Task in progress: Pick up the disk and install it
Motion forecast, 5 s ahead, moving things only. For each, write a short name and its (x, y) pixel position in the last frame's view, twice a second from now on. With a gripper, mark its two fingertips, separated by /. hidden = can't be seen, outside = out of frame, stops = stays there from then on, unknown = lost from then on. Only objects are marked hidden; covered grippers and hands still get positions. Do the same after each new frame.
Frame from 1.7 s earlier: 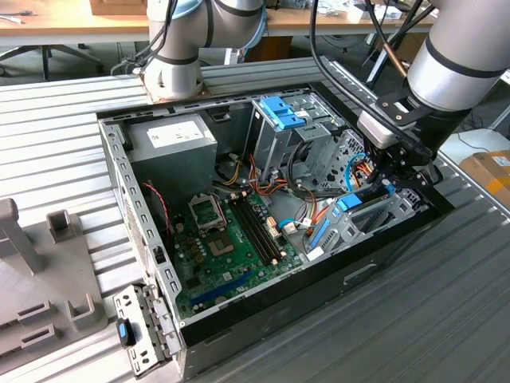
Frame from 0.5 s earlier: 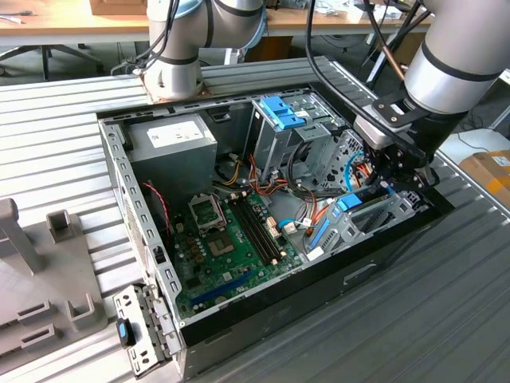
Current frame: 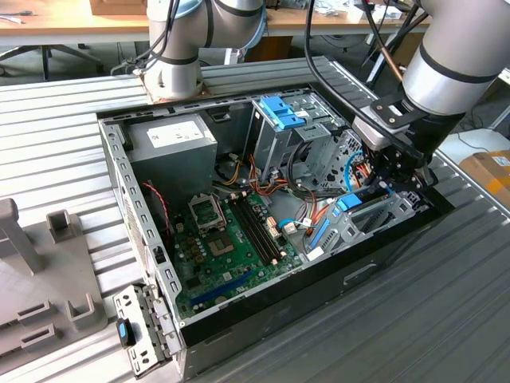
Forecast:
gripper: (373, 184)/(375, 187) (373, 183)/(375, 186) (373, 183)/(376, 186) (373, 184)/(376, 187) (373, 185)/(376, 188) (372, 188)/(374, 191) (371, 188)/(374, 191) (370, 186)/(375, 193) (374, 178)/(382, 188) (381, 167)/(390, 177) (384, 163)/(393, 174)

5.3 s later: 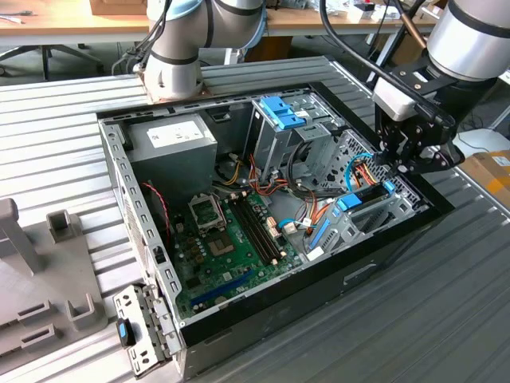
gripper: (385, 164)/(394, 175) (385, 164)/(395, 175) (385, 164)/(395, 175) (385, 164)/(395, 175) (391, 157)/(400, 168) (389, 154)/(398, 165) (383, 150)/(392, 161) (382, 145)/(392, 155) (381, 150)/(390, 159) stops

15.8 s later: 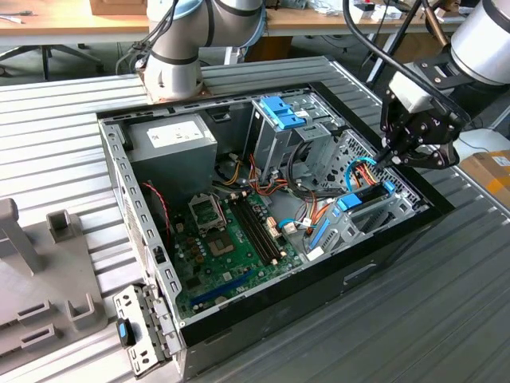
gripper: (383, 160)/(385, 164) (381, 157)/(388, 167) (377, 155)/(386, 169) (374, 151)/(384, 165) (374, 151)/(384, 165) (377, 155)/(381, 162) (377, 156)/(379, 160) (384, 165)/(386, 169) stops

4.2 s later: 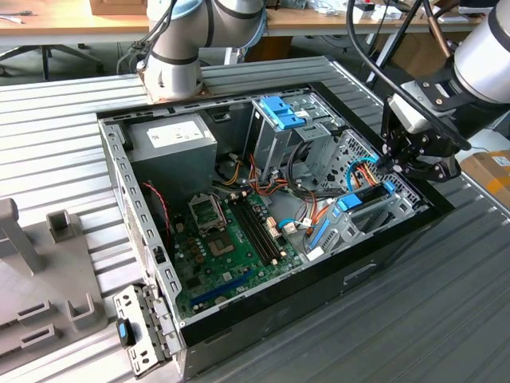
gripper: (384, 165)/(386, 169) (385, 167)/(387, 171) (385, 167)/(388, 171) (385, 167)/(387, 171) (383, 170)/(386, 174) (383, 172)/(385, 176) (382, 172)/(385, 176) (381, 173)/(383, 177) (375, 178)/(378, 181) stops

